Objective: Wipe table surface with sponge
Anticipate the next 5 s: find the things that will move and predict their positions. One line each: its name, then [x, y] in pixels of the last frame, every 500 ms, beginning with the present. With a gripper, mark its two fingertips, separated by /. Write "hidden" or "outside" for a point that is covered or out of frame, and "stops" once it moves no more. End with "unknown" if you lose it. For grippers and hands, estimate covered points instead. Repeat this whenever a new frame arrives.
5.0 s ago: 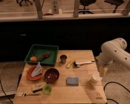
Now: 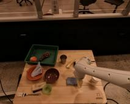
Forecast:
blue-gray sponge: [73, 81] [73, 82] [73, 82] [73, 83] [73, 83] [73, 84] [73, 84] [73, 85] [73, 86] [75, 85] [76, 84]
robot's right gripper: [78, 86]/[73, 73] [78, 86]/[72, 73] [78, 86]/[73, 74] [78, 86]/[73, 74] [77, 83]/[74, 77] [76, 80]/[76, 80] [76, 81]/[75, 80] [75, 81]/[75, 80] [75, 81]/[74, 80] [77, 80]/[76, 80] [78, 79]/[77, 78]

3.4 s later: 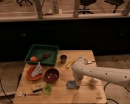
blue-gray sponge: [73, 85] [73, 86] [74, 86] [76, 84] [72, 84] [68, 85] [73, 88] [73, 90] [71, 90] [69, 90] [74, 88]
robot's right gripper: [75, 81]/[75, 80] [75, 81]/[74, 80] [76, 81]/[75, 80] [78, 79]/[77, 79] [73, 76]/[72, 75] [68, 80]/[67, 79] [73, 85]/[73, 85] [76, 79]/[76, 78] [70, 76]/[70, 75] [68, 83]/[67, 82] [75, 83]/[75, 82]

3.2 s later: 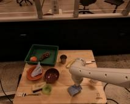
blue-gray sponge: [75, 90] [73, 90] [71, 90] [70, 90] [75, 86] [72, 82] [68, 86] [73, 86] [74, 81] [71, 80] [71, 80]
robot's right gripper: [75, 84]/[75, 83] [75, 76]/[74, 76] [68, 78]/[67, 77] [71, 84]/[70, 84] [76, 80]/[75, 79] [72, 76]/[71, 75] [67, 81]/[66, 81] [74, 81]/[73, 80] [75, 75]/[74, 75] [71, 75]/[70, 74] [71, 75]/[70, 74]

